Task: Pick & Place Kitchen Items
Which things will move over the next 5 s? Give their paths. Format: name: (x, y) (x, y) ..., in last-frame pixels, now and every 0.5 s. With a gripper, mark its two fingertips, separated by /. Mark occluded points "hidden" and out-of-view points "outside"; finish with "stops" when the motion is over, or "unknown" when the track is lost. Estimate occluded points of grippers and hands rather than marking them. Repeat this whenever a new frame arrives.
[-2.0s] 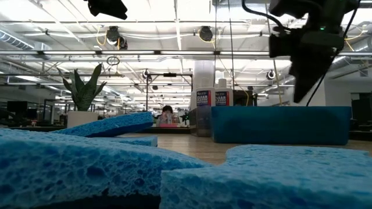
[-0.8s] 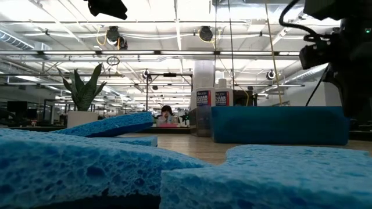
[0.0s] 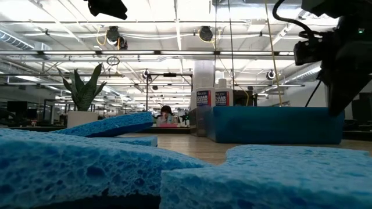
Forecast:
blue sponge: (100, 128) (100, 128) (100, 128) (100, 128) (100, 128) (100, 128) (100, 128) (100, 128) (100, 128) (100, 128) (119, 127)
blue sponge: (81, 168) (81, 168) (81, 168) (81, 168) (81, 168) (81, 168) (78, 167) (53, 155) (43, 152) (37, 152) (48, 149)
blue sponge: (116, 147) (116, 147) (116, 147) (116, 147) (116, 147) (116, 147) (116, 147) (116, 147) (116, 147) (116, 147) (133, 147)
robot's left gripper: (127, 18)/(127, 12) (127, 18)/(127, 12) (127, 18)/(127, 12) (131, 13)/(132, 5) outside outside outside outside (4, 125)/(3, 125) outside outside
robot's right gripper: (332, 107)/(332, 107) (291, 84)/(291, 84) (271, 65)/(271, 65) (259, 53)/(259, 53) (259, 56)/(259, 56) (256, 51)/(256, 51) (255, 48)/(255, 48) stops

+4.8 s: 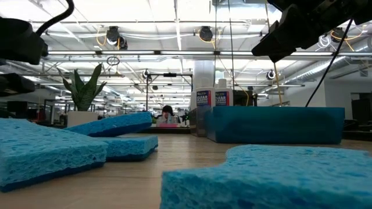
white waffle dish towel: hidden (26, 134) (41, 133) (44, 132) (44, 132) (44, 132) (44, 132) (44, 132) (43, 132) (36, 133) (25, 134)
blue sponge: (100, 128) (149, 127) (158, 126) stops
blue sponge: (32, 152) (71, 145) (78, 141) (80, 140) (80, 140) (89, 147) (96, 153) stops
blue sponge: (116, 147) (158, 146) (164, 145) stops
robot's left gripper: outside (44, 151)/(43, 151) (63, 125)/(62, 126) (71, 117)/(70, 117) (84, 118)/(83, 118) (68, 138)/(68, 138) (96, 106)/(95, 104) (98, 123)/(105, 116) (101, 126)/(113, 126) (85, 136)/(98, 144) (53, 128)/(62, 138)

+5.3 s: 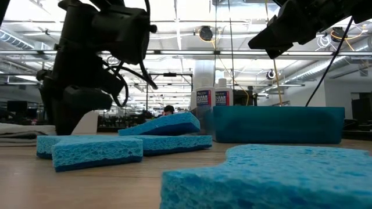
white waffle dish towel: (20, 135) (43, 115) (65, 95) (87, 75) (98, 61) (94, 57) (89, 56) (90, 54) (99, 57) (139, 56) (205, 49)
blue sponge: (159, 126) (159, 126) (159, 126) (159, 126) (159, 126) (159, 126) (159, 126) (159, 126) (162, 126) (166, 126) (167, 126)
robot's left gripper: (46, 129)/(53, 138) (41, 132)/(43, 135) (76, 99)/(76, 100) (105, 33)/(105, 33) (115, 4)/(115, 4) (114, 1)/(113, 1) outside outside outside outside outside
robot's right gripper: (251, 42)/(251, 42) (251, 42)/(251, 42) (250, 40)/(250, 40) (229, 11)/(229, 12) outside/(190, 8) (140, 2)/(142, 15) (142, 2)/(141, 15) (143, 2)/(141, 9) (145, 9)/(145, 9) (158, 9)/(158, 9) (224, 5)/(224, 5)

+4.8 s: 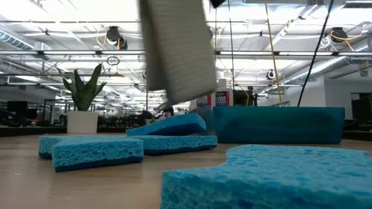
white waffle dish towel: (179, 44) (243, 56) (253, 60) (227, 58) (246, 65) (272, 30) (285, 22) (285, 39) (285, 57) (283, 71) (279, 82)
robot's right gripper: outside (254, 17)/(254, 17) (284, 41)/(284, 41) (244, 26)/(244, 26) (267, 33)/(267, 33) outside outside outside (264, 10)/(264, 10) (321, 34)/(321, 34) (302, 45)/(302, 45)

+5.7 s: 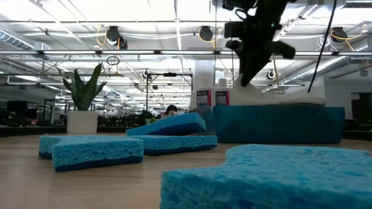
blue sponge: (167, 126) (167, 126) (167, 126) (167, 126) (167, 126) (167, 126) (167, 124) (167, 121) (167, 118) (183, 49) (185, 51)
robot's left gripper: outside outside outside outside outside (134, 16)/(130, 12) (163, 115)/(146, 124) (165, 142)/(158, 152) (154, 124)/(154, 124) (167, 63)/(167, 63) (169, 63)/(169, 63)
robot's right gripper: (243, 81)/(243, 81) (237, 103)/(237, 103) (230, 86)/(228, 83) (259, 83)/(258, 83) (269, 114)/(269, 114) (243, 54)/(241, 58) (243, 0)/(235, 19) (248, 26)/(239, 41) (245, 5)/(236, 24) (236, 13)/(222, 27) (209, 36)/(198, 40)

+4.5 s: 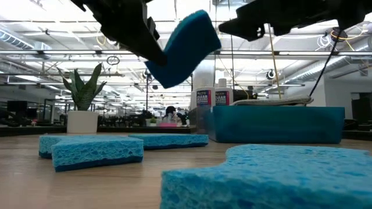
blue sponge: (183, 49) (185, 51) (193, 42) (200, 36) (205, 32) (221, 28) (239, 46) (249, 79) (256, 96) hidden hidden
robot's left gripper: (167, 63)/(167, 63) (169, 63)/(169, 63) (170, 63)/(169, 62) (172, 35)/(171, 33) (175, 38)/(172, 27) (133, 6)/outside (110, 23)/(103, 10) (110, 25)/(105, 13) (113, 30)/(109, 18) (115, 37)/(113, 27) (121, 38)/(120, 24)
robot's right gripper: (236, 13)/(222, 27) (209, 36)/(198, 40) (205, 35)/(203, 35) (219, 23)/(219, 23) (219, 21)/(219, 21) (231, 23)/(231, 23) (247, 31)/(247, 31) (257, 74)/(257, 74) (262, 88)/(264, 88) (244, 79)/(251, 84) (234, 51)/(235, 60)

